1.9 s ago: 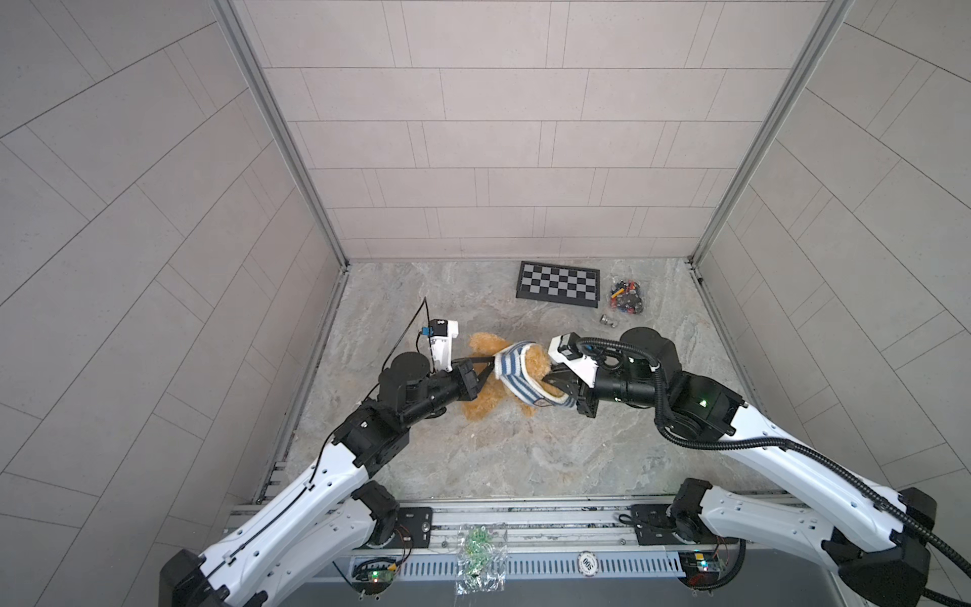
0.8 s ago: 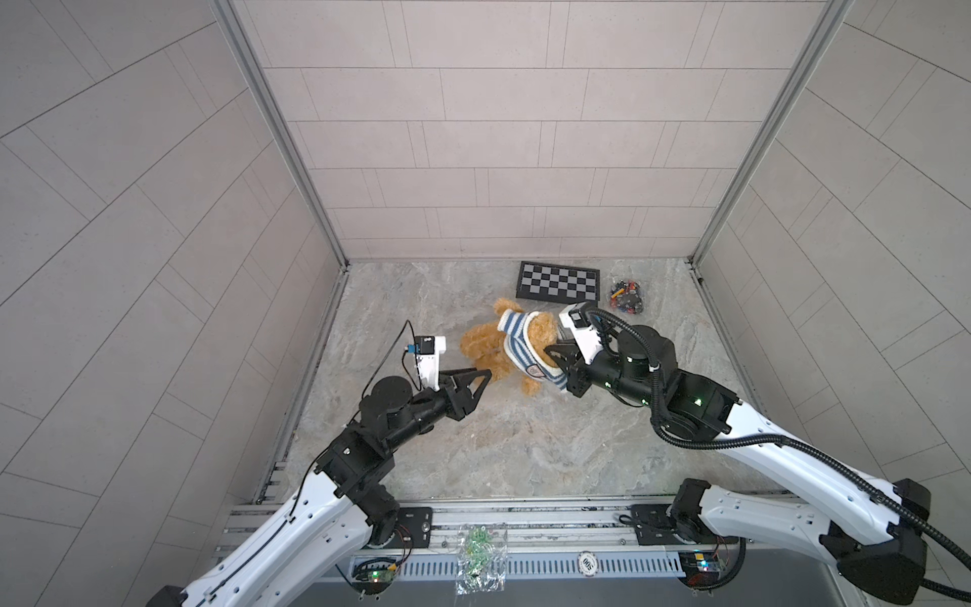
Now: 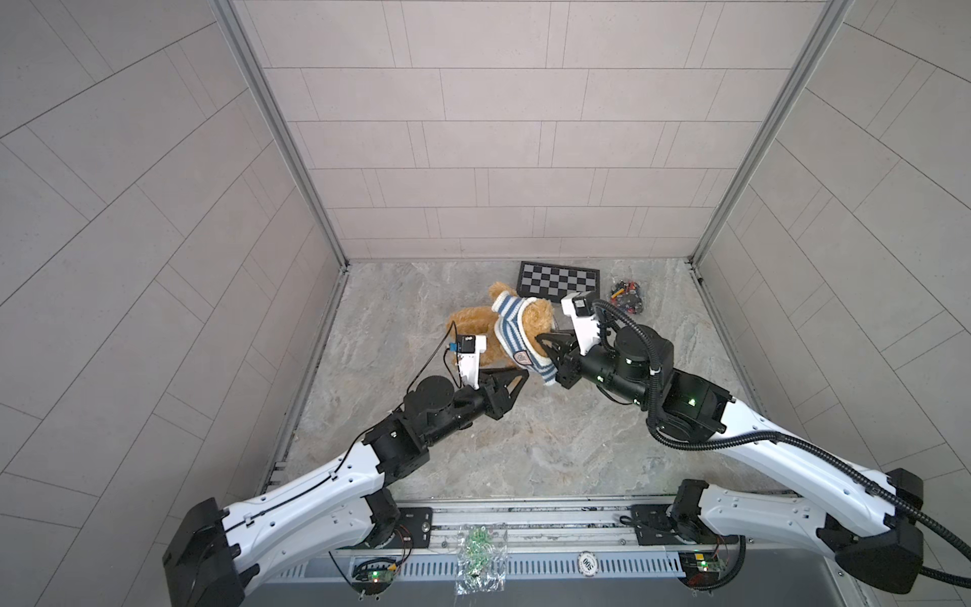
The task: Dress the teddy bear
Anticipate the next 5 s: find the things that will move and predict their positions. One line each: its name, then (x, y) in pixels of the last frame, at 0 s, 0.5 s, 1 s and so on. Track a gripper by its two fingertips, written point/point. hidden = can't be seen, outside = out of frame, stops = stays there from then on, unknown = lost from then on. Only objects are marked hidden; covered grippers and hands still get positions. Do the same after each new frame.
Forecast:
brown teddy bear: (507, 325) (505, 322) (509, 322) (522, 322) (533, 327) (532, 314) (529, 302) (529, 302) (527, 303) (534, 303) (536, 302)
blue and white striped sweater: (519, 335) (519, 332) (521, 335) (530, 337) (539, 333) (538, 320) (536, 310) stops
right gripper: (537, 334)/(536, 338) (537, 332)/(536, 337) (538, 334)/(537, 338) (547, 337)/(546, 343) (554, 331)/(553, 337) (554, 320)/(551, 326) (552, 312)/(549, 318) (552, 311)/(549, 317) (547, 318)/(544, 323) (555, 313)/(552, 319) (557, 311)/(554, 317)

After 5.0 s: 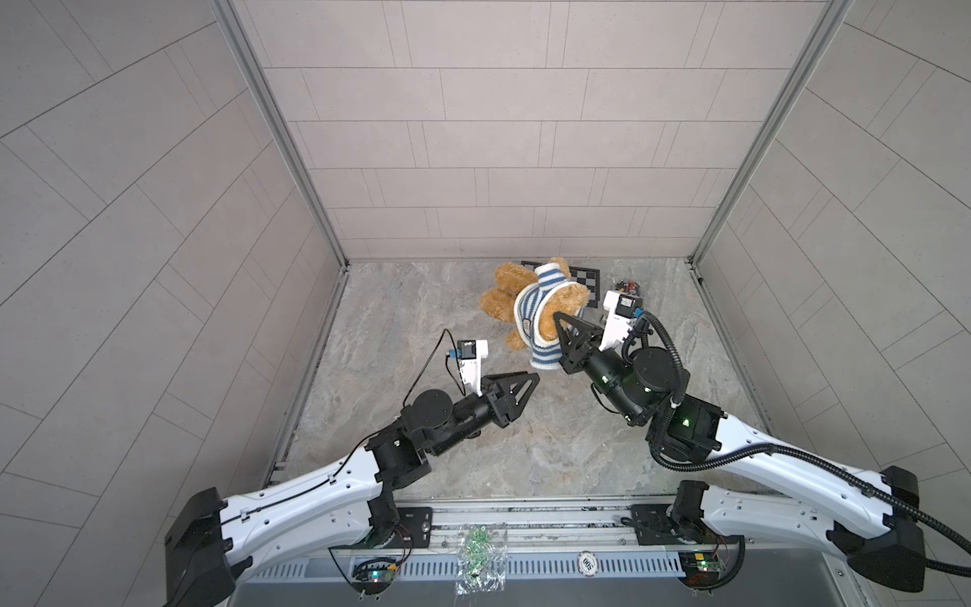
brown teddy bear: (536, 302) (536, 302) (536, 303) (523, 303) (522, 319) (520, 335) (519, 350) (520, 360) (521, 362) (521, 369) (518, 383)
blue and white striped sweater: (539, 311) (539, 311) (540, 313) (532, 316) (529, 326) (526, 337) (523, 348) (523, 357) (519, 357) (515, 361) (512, 373)
left gripper: (536, 372)/(540, 378) (540, 361)/(545, 366) (540, 366)/(543, 370) (523, 364)/(526, 369) (519, 364)/(522, 369) (515, 364)/(518, 369) (510, 361)/(513, 366) (505, 357)/(508, 361) (498, 356)/(500, 360) (490, 357)/(492, 361) (489, 358)/(491, 363)
right gripper: (557, 311)/(554, 317) (557, 311)/(554, 317) (558, 313)/(555, 319) (549, 328)/(546, 332) (547, 333)/(546, 338) (546, 338)/(545, 343) (545, 346)/(545, 350) (545, 354)/(545, 358) (546, 360)/(546, 364) (550, 371)/(550, 375) (551, 381)/(551, 385)

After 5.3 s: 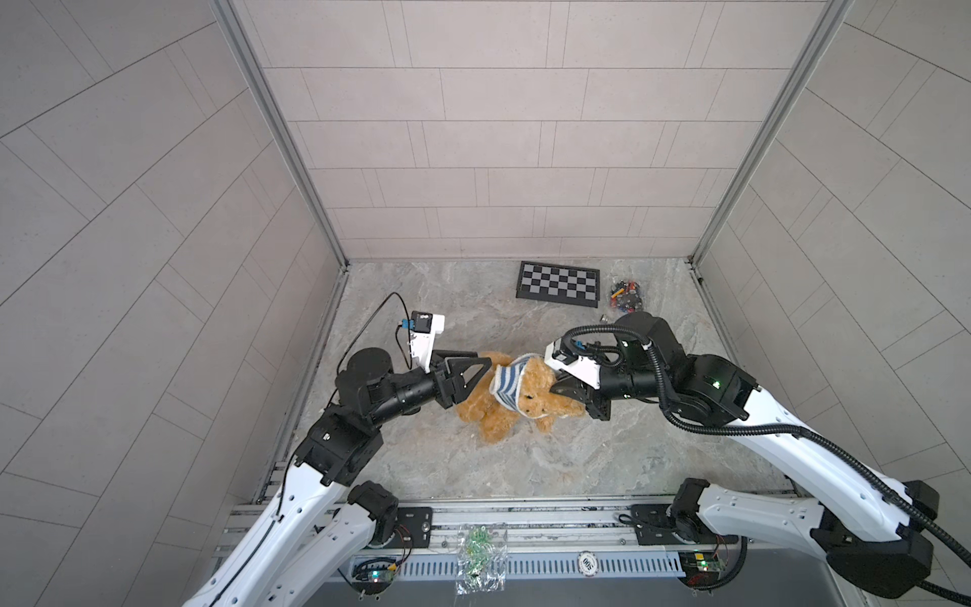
brown teddy bear: (516, 393) (514, 393) (514, 397) (516, 405) (517, 419) (517, 426) (517, 427) (517, 426) (503, 422) (483, 415) (484, 409)
blue and white striped sweater: (511, 382) (515, 379) (516, 381) (516, 391) (519, 415) (519, 418) (516, 417) (513, 411) (501, 407) (487, 408) (486, 404)
left gripper: (489, 358)/(492, 364) (504, 368)/(505, 373) (503, 372)/(503, 377) (496, 376)/(496, 381) (512, 386)/(512, 392) (555, 396)/(552, 401) (549, 398)/(543, 404) (533, 382)/(528, 388) (513, 364)/(509, 371) (491, 357)/(489, 365) (478, 365)/(477, 372)
right gripper: (551, 385)/(551, 390) (550, 380)/(550, 384) (547, 388)/(548, 394) (545, 407)/(546, 415) (548, 435)/(546, 443) (548, 440)/(546, 446) (547, 438)/(545, 444) (544, 439)/(542, 446) (537, 412)/(535, 418) (525, 375)/(523, 381) (517, 377)/(515, 383)

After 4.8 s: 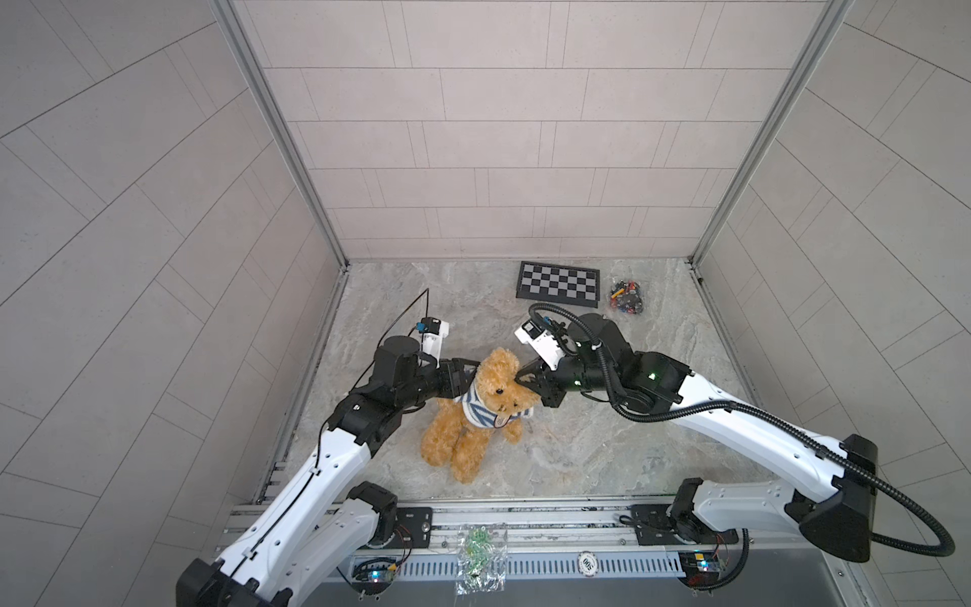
brown teddy bear: (479, 413) (490, 404) (492, 404) (494, 405) (498, 407) (499, 409) (499, 411) (499, 413) (492, 404) (502, 395) (501, 393)
blue and white striped sweater: (485, 408) (487, 397) (487, 396) (488, 395) (488, 395) (488, 397) (491, 400) (495, 402) (495, 395) (508, 390) (515, 392)
left gripper: (481, 363)/(479, 370) (473, 368)/(473, 374) (480, 373)/(479, 379) (482, 373)/(481, 379) (476, 379)/(474, 384) (473, 384)/(471, 389) (478, 381)/(478, 386) (484, 378)/(484, 382) (481, 367)/(481, 373) (498, 367)/(498, 373) (503, 369)/(502, 375)
right gripper: (516, 375)/(514, 381) (518, 381)/(517, 387) (519, 385)/(517, 392) (523, 389)/(522, 395) (529, 394)/(529, 399) (533, 399)/(533, 404) (535, 404)/(534, 408) (537, 408)/(536, 413) (539, 405)/(539, 411) (536, 390)/(536, 395) (533, 394)/(532, 399)

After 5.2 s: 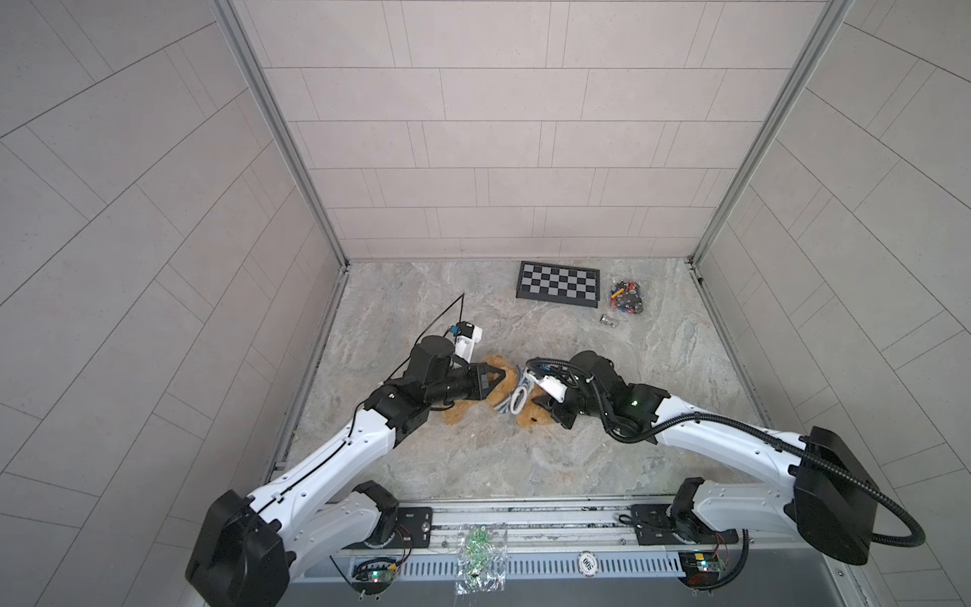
blue and white striped sweater: (517, 393) (519, 399) (519, 399) (520, 398) (521, 398) (522, 398) (517, 393) (511, 388) (503, 385) (495, 385) (494, 388)
left gripper: (505, 370)/(504, 376) (495, 379)/(493, 385) (499, 386)/(497, 393) (507, 398)/(504, 405) (516, 396)/(513, 403) (525, 396)/(522, 402) (513, 388)/(511, 394) (497, 377)/(495, 384) (483, 373)/(481, 379) (471, 373)/(469, 379) (472, 376)/(470, 384)

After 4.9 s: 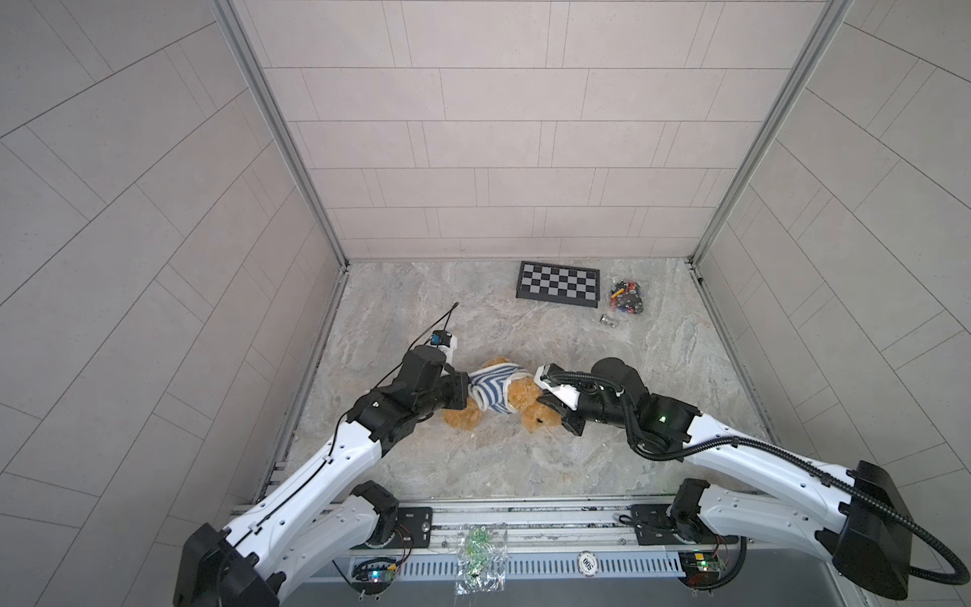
brown teddy bear: (501, 395) (498, 405) (498, 416) (512, 406) (520, 404) (523, 404) (526, 405) (526, 401) (524, 396) stops
blue and white striped sweater: (495, 387) (493, 393) (490, 405) (502, 394) (514, 391) (519, 390) (522, 392) (519, 387) (515, 382) stops
left gripper: (470, 376)/(469, 384) (476, 376)/(473, 382) (467, 372)/(466, 379) (477, 379)/(474, 387) (487, 386)/(484, 396) (491, 381)/(488, 392) (495, 378)/(492, 388) (499, 388)/(495, 396) (507, 413)/(502, 419) (516, 424)/(512, 431) (519, 416)/(516, 423)
right gripper: (537, 396)/(536, 401) (532, 396)/(531, 401) (534, 396)/(532, 402) (538, 381)/(538, 387) (558, 379)/(558, 384) (578, 401)/(577, 406) (569, 425)/(567, 431) (563, 415)/(563, 421) (560, 405)/(560, 411) (555, 399)/(555, 405) (555, 399)/(555, 405)

